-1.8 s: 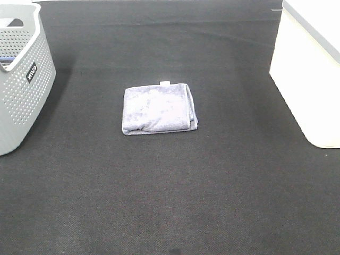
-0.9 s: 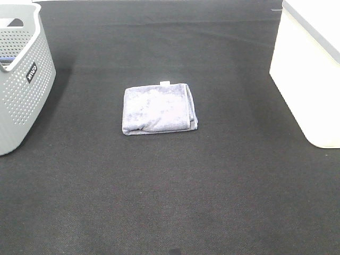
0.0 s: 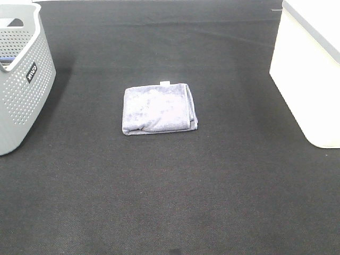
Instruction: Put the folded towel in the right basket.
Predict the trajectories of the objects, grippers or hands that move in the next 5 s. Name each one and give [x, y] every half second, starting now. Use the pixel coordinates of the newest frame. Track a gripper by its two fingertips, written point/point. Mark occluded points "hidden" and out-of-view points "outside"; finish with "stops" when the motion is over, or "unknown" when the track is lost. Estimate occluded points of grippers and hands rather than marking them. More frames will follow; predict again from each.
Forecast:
black robot gripper: outside outside outside outside outside outside outside outside [211, 52]/[242, 53] [184, 82]/[212, 88] [176, 91]/[199, 98]

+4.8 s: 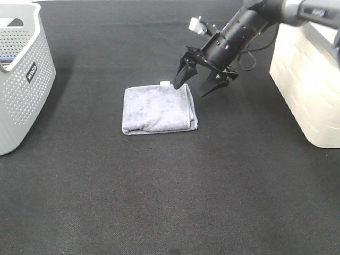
folded lavender towel: [159, 109] [159, 109] [159, 109] [160, 107] [180, 85] [227, 42] [274, 7] [323, 22] hidden hidden hidden
black robot gripper: [176, 89]/[201, 97] [176, 95]/[194, 100] [177, 102]/[188, 104] [178, 106]/[182, 105] [186, 78]/[189, 78] outside outside outside outside outside outside

